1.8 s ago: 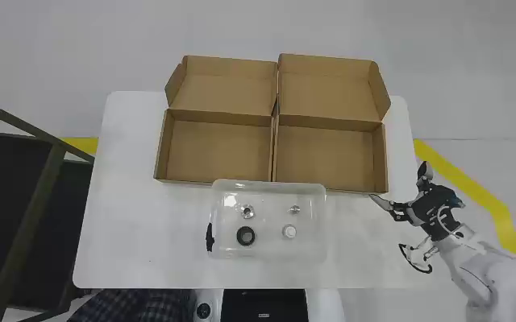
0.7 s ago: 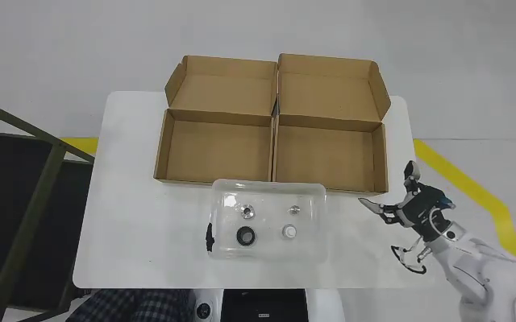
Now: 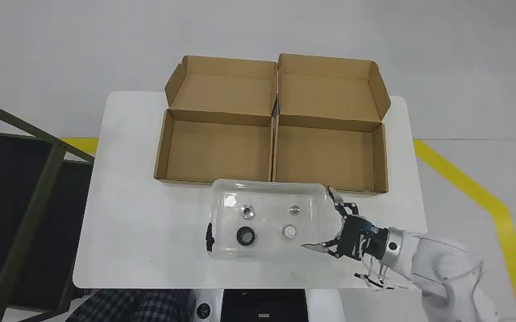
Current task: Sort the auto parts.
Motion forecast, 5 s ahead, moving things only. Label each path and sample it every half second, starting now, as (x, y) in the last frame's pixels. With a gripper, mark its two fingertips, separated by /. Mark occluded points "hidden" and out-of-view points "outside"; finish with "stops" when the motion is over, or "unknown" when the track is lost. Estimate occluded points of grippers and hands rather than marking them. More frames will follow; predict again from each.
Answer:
white spray bottle: (289, 232) (289, 232) (289, 232) (289, 232) (289, 231) (291, 224) (298, 208) (308, 187) (318, 166) (313, 156) (308, 146)
robot's right gripper: (302, 249)/(323, 190) (285, 258)/(298, 199) (287, 256)/(297, 200) (284, 247)/(291, 209) (282, 241)/(284, 222) (284, 232)/(287, 215) (289, 219)/(292, 201) (302, 184)/(307, 166) (314, 170)/(318, 153) (308, 166)/(313, 151) (300, 149)/(309, 137)

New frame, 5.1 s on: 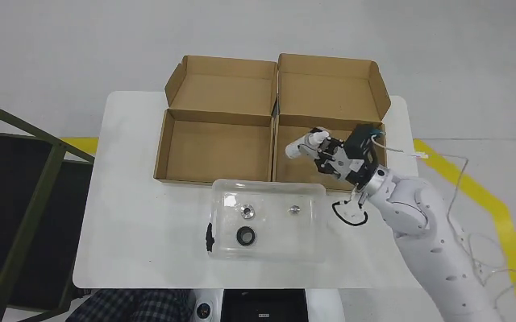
white spray bottle: (307, 144) (302, 133) (296, 134) stops
robot's right gripper: (299, 145)/(308, 134) (293, 133)/(304, 123) (287, 134)/(297, 124) (283, 139)/(297, 125) (281, 146)/(315, 111) (283, 176)/(312, 127) (279, 216)/(301, 158) (278, 238)/(292, 182) (284, 242)/(294, 189) (288, 236)/(295, 191) (289, 227)/(295, 195)

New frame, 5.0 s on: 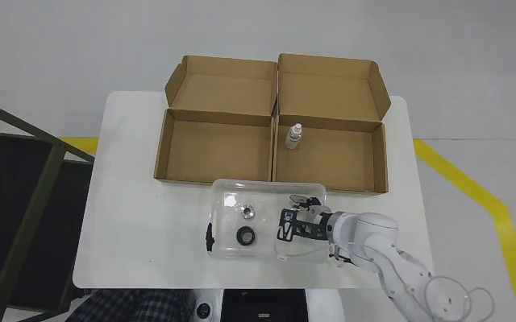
small silver-capped vial: (294, 211) (294, 211) (285, 213) (285, 198) (284, 183) (293, 168) (296, 167) (291, 171) (301, 159) (312, 148) (314, 144)
robot's right gripper: (289, 227)/(295, 195) (289, 215)/(290, 207) (278, 220)/(279, 212) (258, 212)/(260, 203) (264, 184)/(268, 174) (290, 169)/(294, 159) (298, 167)/(302, 156) (285, 176)/(289, 166) (293, 164)/(298, 156) (308, 148)/(313, 142) (310, 144)/(315, 138)

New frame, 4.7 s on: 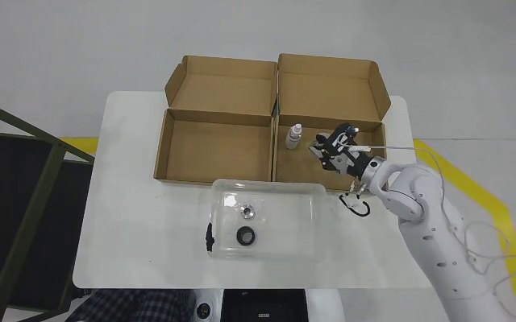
robot's right gripper: (309, 147)/(314, 141) (311, 142)/(316, 136) (311, 142)/(316, 137) (305, 146)/(318, 130) (307, 148)/(325, 123) (284, 194)/(300, 158) (268, 222)/(278, 184) (256, 231)/(261, 196) (250, 225)/(253, 197) (244, 223)/(247, 196) (243, 220)/(245, 201)

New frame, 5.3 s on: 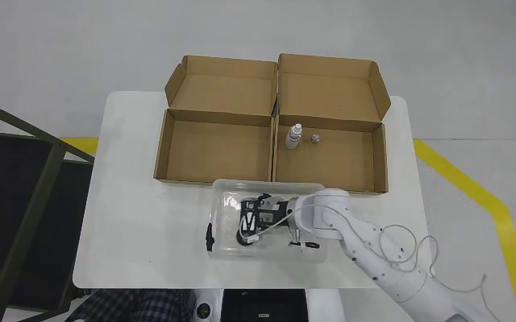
silver metal bushing: (247, 211) (247, 200) (262, 183) (272, 173) (283, 164) (269, 161) (256, 159) (254, 161) stops
robot's right gripper: (243, 219)/(244, 204) (240, 210)/(242, 192) (258, 189)/(263, 170) (277, 175)/(283, 155) (274, 174)/(280, 154) (256, 174)/(261, 156) (248, 168)/(253, 153) (247, 167)/(251, 153) (247, 169)/(251, 155) (247, 172)/(251, 155) (242, 168)/(247, 148)

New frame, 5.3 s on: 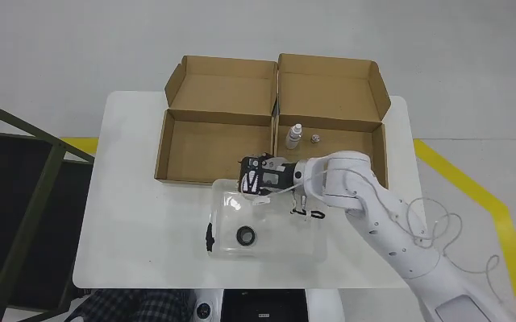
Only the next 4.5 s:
black bearing ring: (246, 236) (246, 236) (246, 236) (246, 236) (246, 236) (245, 236) (244, 233) (249, 224) (257, 211) (269, 193)
robot's right gripper: (239, 184)/(242, 162) (251, 220)/(251, 195) (264, 238)/(262, 212) (258, 247)/(255, 217) (249, 252)/(246, 216) (243, 248)/(240, 223) (241, 248)/(237, 224) (245, 238)/(243, 212) (250, 227)/(252, 197) (262, 208)/(267, 176)

